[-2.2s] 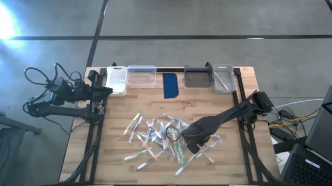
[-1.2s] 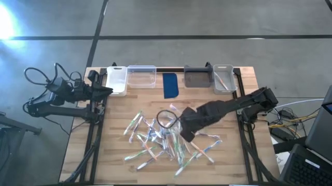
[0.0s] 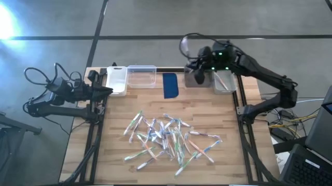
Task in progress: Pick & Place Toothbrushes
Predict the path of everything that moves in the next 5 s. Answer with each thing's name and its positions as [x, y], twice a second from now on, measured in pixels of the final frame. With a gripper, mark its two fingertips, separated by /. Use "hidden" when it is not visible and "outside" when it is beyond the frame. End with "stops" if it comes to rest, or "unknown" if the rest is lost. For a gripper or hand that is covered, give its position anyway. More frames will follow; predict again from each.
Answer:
wrapped lilac toothbrush: [188, 55] [210, 54] [209, 61] [205, 63] [202, 65] [199, 69] [197, 72] [197, 75] [197, 77] [197, 79] [197, 80]
robot's right gripper: [187, 66]/[187, 65] [207, 65]/[207, 64] [209, 71]/[210, 71] [208, 73]/[209, 73] [207, 73]/[207, 73] [205, 76]/[205, 76] [204, 80]/[204, 80] [204, 82]/[205, 82] [205, 84]/[205, 84] [204, 85]/[206, 83] [203, 78]/[206, 74]

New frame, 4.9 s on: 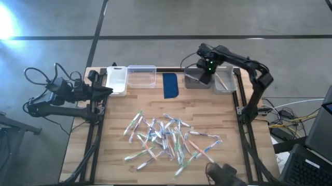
robot's right gripper: [204, 79]/[207, 75] [192, 72]/[194, 70] [182, 82]/[182, 82] [177, 91]/[177, 91] [172, 97]/[172, 97] [166, 107]/[166, 107] [171, 120]/[171, 120] [177, 132]/[177, 132] [187, 126]/[187, 126] [197, 98]/[197, 98] [210, 99]/[210, 99]

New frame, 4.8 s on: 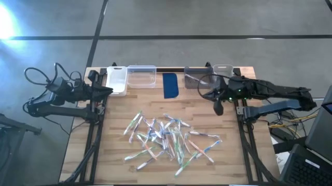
robot's left gripper: [122, 92]/[122, 94] [124, 92]/[123, 94] [125, 92]/[125, 94] [126, 89]/[125, 92] [135, 88]/[133, 97] [136, 95]/[135, 102] [129, 103]/[129, 111] [125, 109]/[124, 117] [133, 112]/[127, 117] [138, 114]/[131, 114] [137, 119]/[130, 119]
robot's right gripper: [203, 97]/[203, 96] [217, 102]/[217, 102] [222, 101]/[222, 101] stops

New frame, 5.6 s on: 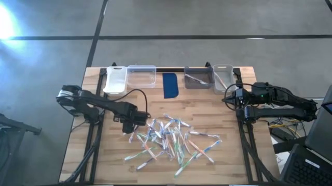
wrapped green toothbrush: [133, 122] [132, 123] [131, 123] [133, 119] [150, 102] [138, 46] [136, 44] [140, 55] [141, 63] [141, 68] [142, 73]
robot's left gripper: [136, 122]/[129, 121] [135, 123]/[129, 122] [132, 122]/[131, 122] [124, 117]/[124, 117] [153, 99]/[152, 99] [141, 36]/[142, 38] [133, 39]/[134, 39] [139, 58]/[140, 59] [140, 64]/[141, 64] [140, 69]/[140, 70] [141, 73]/[142, 74]

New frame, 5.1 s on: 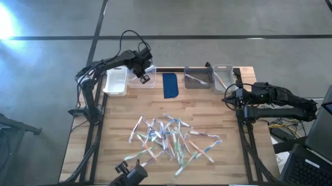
robot's left gripper: [141, 74]/[141, 75] [141, 76]/[141, 77] [142, 79]/[142, 80] [141, 77]/[143, 80] [137, 73]/[139, 76] [143, 72]/[145, 75] [151, 71]/[153, 75] [151, 84]/[152, 88] [143, 102]/[140, 106] [142, 114]/[138, 115] [147, 127]/[143, 127]

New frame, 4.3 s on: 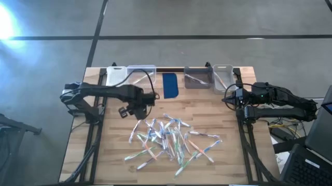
wrapped blue toothbrush: [149, 133] [149, 133] [149, 133] [149, 133] [149, 133] [149, 133] [149, 133] [152, 131] [155, 130] [159, 128] [173, 88]
wrapped orange toothbrush: [147, 147] [147, 147] [147, 147] [147, 147] [147, 147] [148, 147] [148, 148] [146, 147] [143, 147] [140, 147] [140, 147]
robot's left gripper: [141, 110]/[136, 112] [146, 123]/[142, 123] [149, 128]/[145, 128] [151, 130]/[147, 129] [153, 131]/[149, 130] [153, 131]/[149, 131] [151, 130]/[151, 130] [150, 122]/[150, 122] [146, 131]/[145, 131] [154, 137]/[153, 138] [183, 91]/[183, 92]

